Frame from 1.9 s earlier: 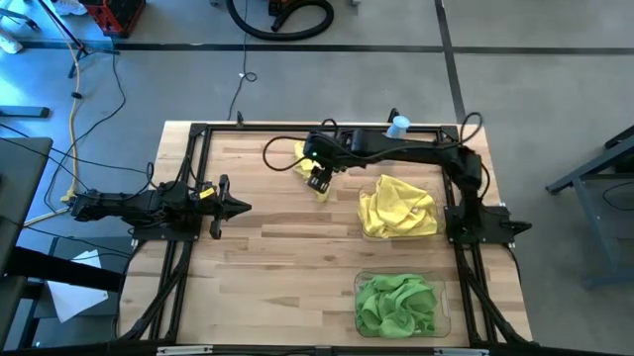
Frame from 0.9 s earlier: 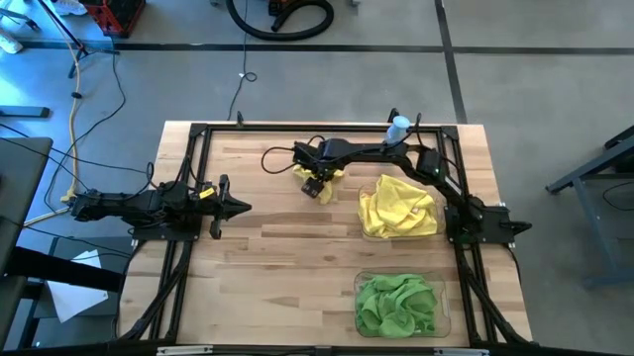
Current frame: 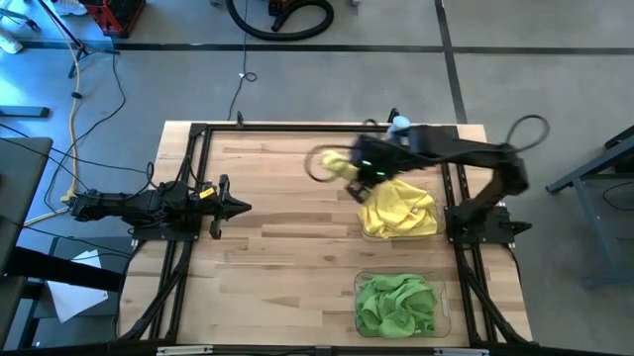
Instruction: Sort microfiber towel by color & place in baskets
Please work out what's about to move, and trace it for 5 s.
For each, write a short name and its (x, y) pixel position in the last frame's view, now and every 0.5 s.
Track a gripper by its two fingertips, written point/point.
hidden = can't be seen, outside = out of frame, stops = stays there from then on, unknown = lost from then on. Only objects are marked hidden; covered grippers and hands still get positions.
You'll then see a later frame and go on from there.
yellow microfiber towel: (349, 171) (390, 192) (440, 220) (431, 217) (422, 215) (413, 212) (405, 211) (397, 210) stops
robot's right gripper: (356, 177)/(356, 177) (399, 203)/(399, 203) (442, 228)/(442, 228) (417, 215)/(417, 215) (413, 217)/(415, 217) (409, 214)/(417, 210) (396, 204)/(408, 200) (384, 214)/(393, 210) (383, 216)/(391, 211) (387, 206)/(396, 202) (393, 202)/(400, 198)

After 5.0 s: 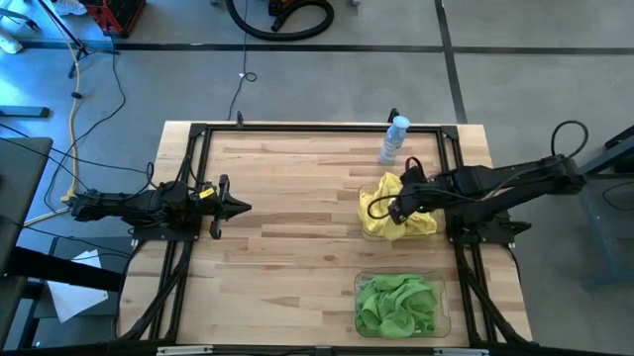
robot's right gripper: (393, 202)/(400, 198) (375, 222)/(375, 221) (384, 217)/(383, 217) (392, 218)/(392, 218) (396, 218)/(396, 218) (401, 216)/(401, 216) stops

